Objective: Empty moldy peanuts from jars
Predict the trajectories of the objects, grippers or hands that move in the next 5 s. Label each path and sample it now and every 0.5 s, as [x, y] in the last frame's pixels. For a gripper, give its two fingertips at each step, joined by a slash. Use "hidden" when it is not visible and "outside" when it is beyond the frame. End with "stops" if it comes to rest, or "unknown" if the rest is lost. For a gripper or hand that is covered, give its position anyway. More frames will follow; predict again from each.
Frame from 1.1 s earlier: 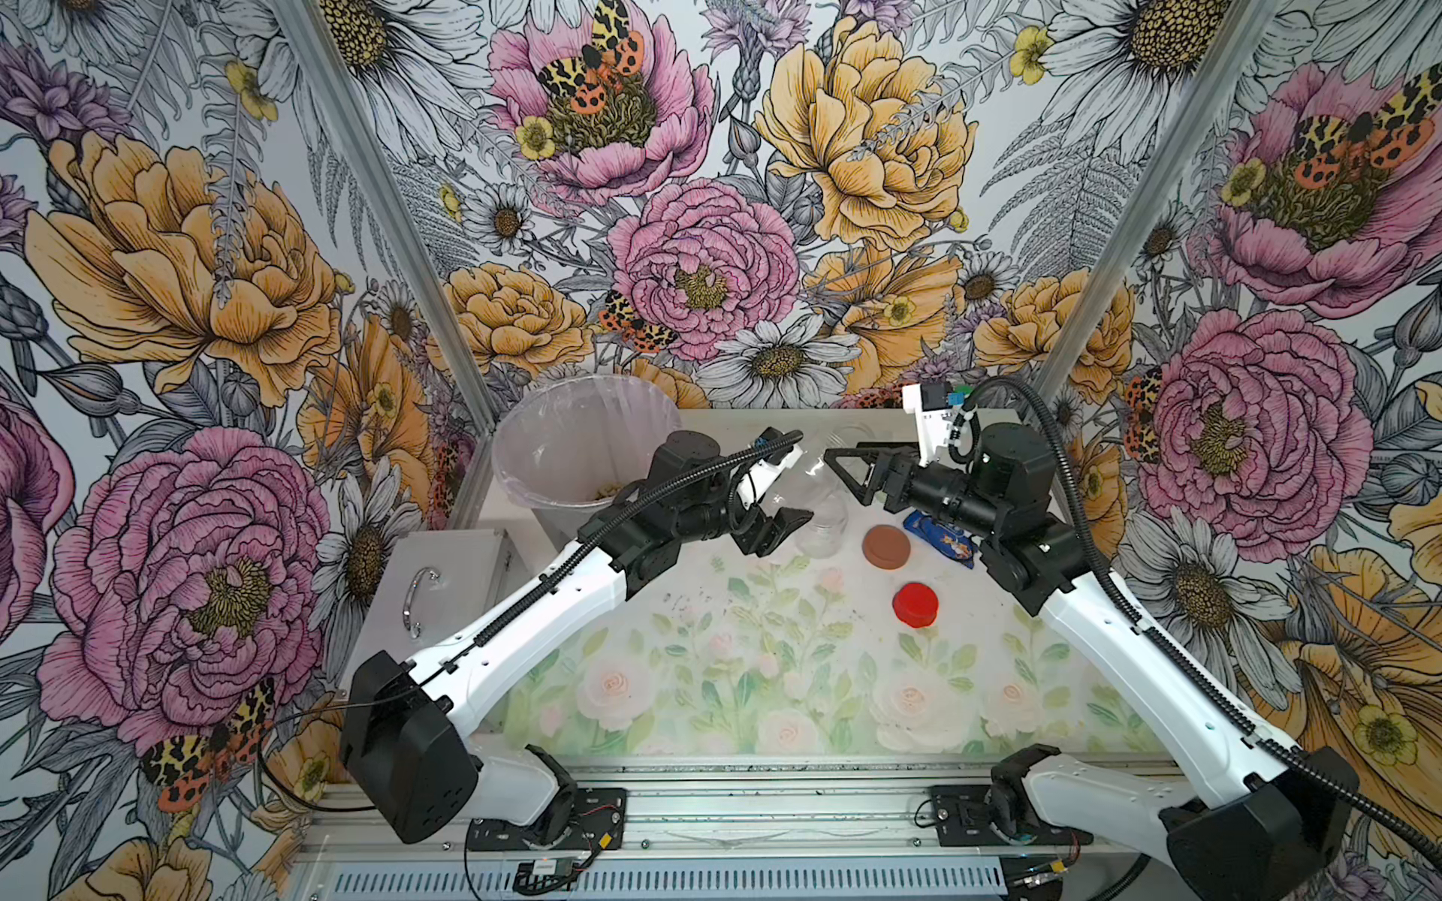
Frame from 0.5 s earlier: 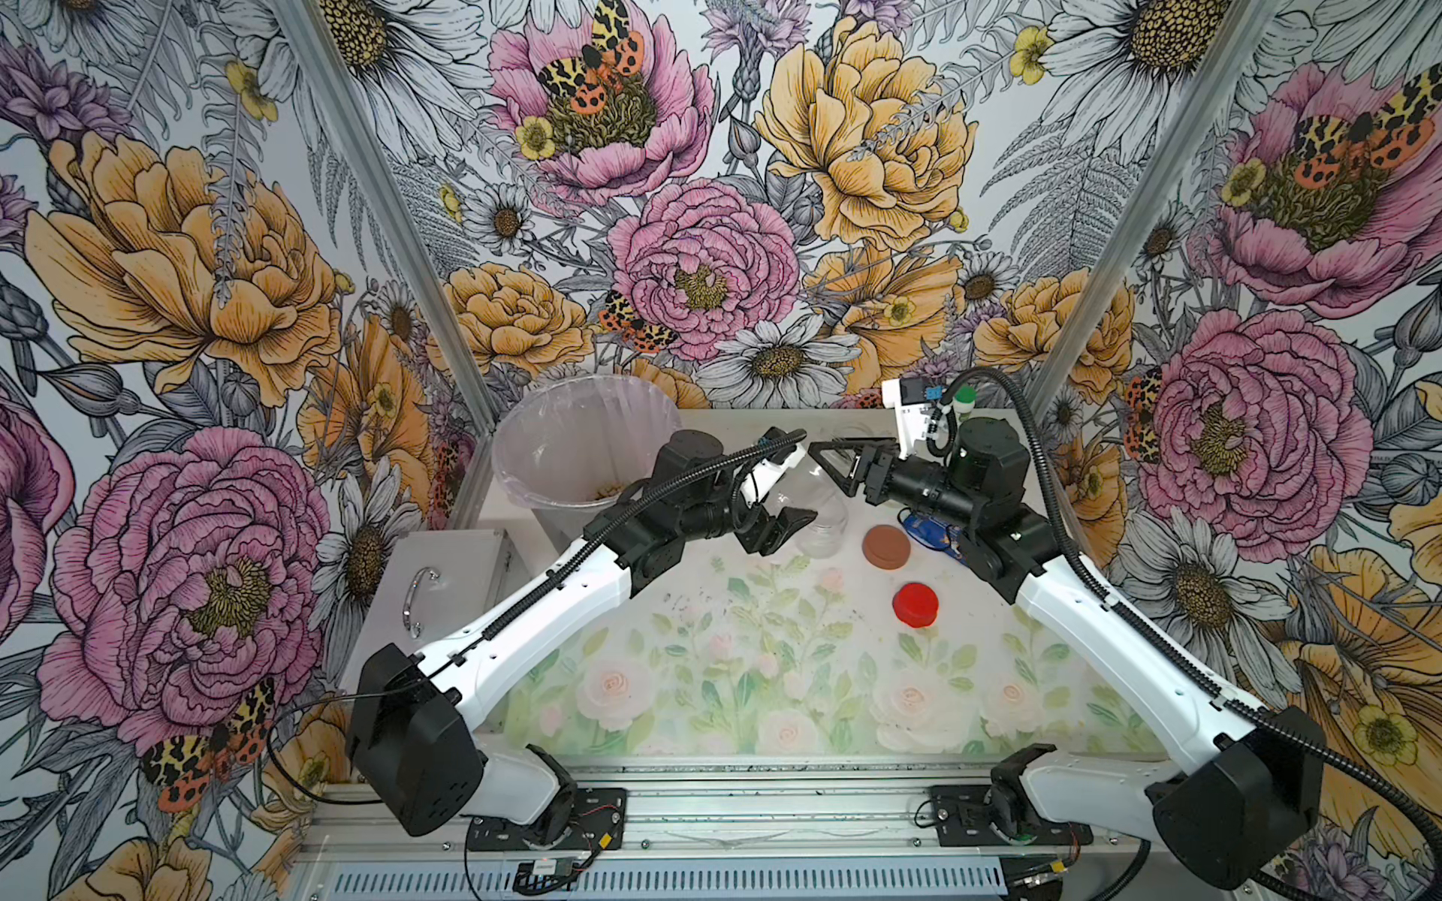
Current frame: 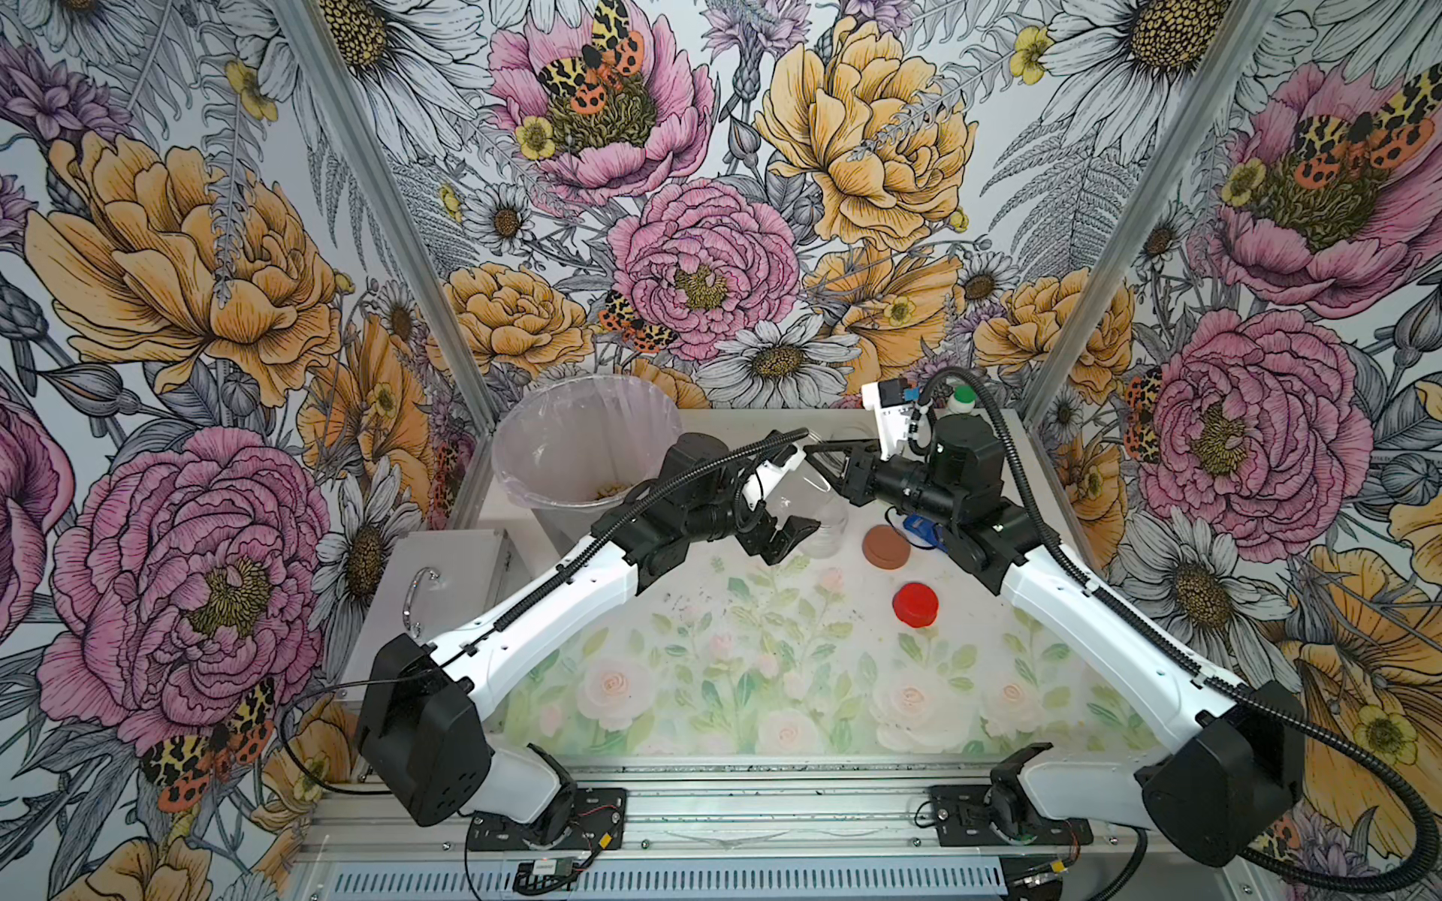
bin lined with clear plastic bag: [590, 473] [595, 473] [595, 473] [595, 473] [595, 473] [593, 471] [571, 458] [541, 441] [527, 432] stops
robot's left gripper: [780, 481]/[818, 527] [717, 549]/[761, 587] [671, 565]/[725, 591] [658, 544]/[715, 564] [660, 539]/[718, 558] [663, 531]/[720, 551] [628, 506]/[686, 520] [570, 493]/[629, 495] [562, 516]/[618, 518] [542, 521]/[600, 516] [546, 526]/[603, 522]
robot's right gripper: [807, 449]/[817, 447] [768, 490]/[783, 484] [735, 506]/[751, 495] [733, 499]/[749, 488] [731, 509]/[759, 490] [739, 499]/[785, 470] [816, 493]/[875, 474] [897, 512]/[965, 511] [947, 534]/[1014, 547] [941, 549]/[1004, 555] [940, 527]/[1003, 532]

